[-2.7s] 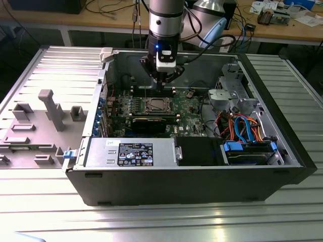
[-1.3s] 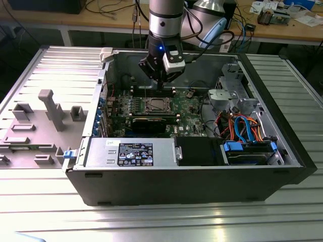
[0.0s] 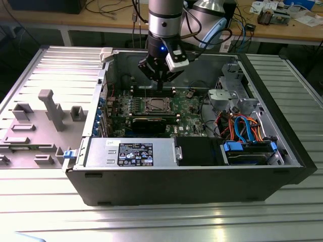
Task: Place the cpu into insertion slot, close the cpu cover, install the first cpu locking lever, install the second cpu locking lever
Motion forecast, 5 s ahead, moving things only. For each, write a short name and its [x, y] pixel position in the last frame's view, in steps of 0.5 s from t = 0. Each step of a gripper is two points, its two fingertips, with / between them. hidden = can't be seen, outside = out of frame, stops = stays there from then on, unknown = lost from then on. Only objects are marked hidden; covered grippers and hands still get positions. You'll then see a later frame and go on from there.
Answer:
gripper: [159, 93]/[159, 93] [158, 93]/[158, 93] [156, 93]/[156, 93] [151, 93]/[151, 93] [149, 93]/[149, 93] [148, 94]/[147, 94] [143, 93]/[143, 93] [139, 93]/[139, 93] stops

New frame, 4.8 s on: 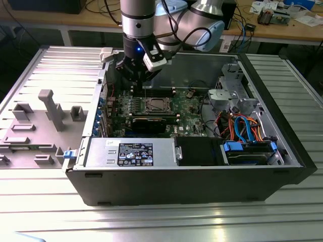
metal CPU locking lever: [145, 91] [145, 91] [145, 91] [145, 91] [145, 91] [145, 91] [146, 91] [146, 91] [148, 91] [153, 93] [154, 93]
gripper: [139, 93]/[139, 93] [139, 92]/[139, 92] [139, 91]/[139, 91] [139, 89]/[139, 89] [139, 87]/[139, 88] [140, 87]/[140, 87] [141, 88]/[141, 88] [143, 88]/[143, 88] stops

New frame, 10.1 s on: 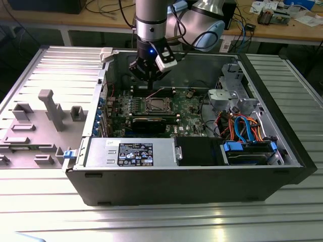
gripper: [149, 92]/[149, 92] [152, 92]/[151, 92] [152, 93]/[152, 93] [153, 94]/[153, 94] [154, 94]/[153, 94] [154, 94]/[154, 94] [156, 95]/[155, 95] [156, 95]/[156, 95] [157, 96]/[157, 96] [159, 96]/[159, 96] [161, 97]/[160, 97]

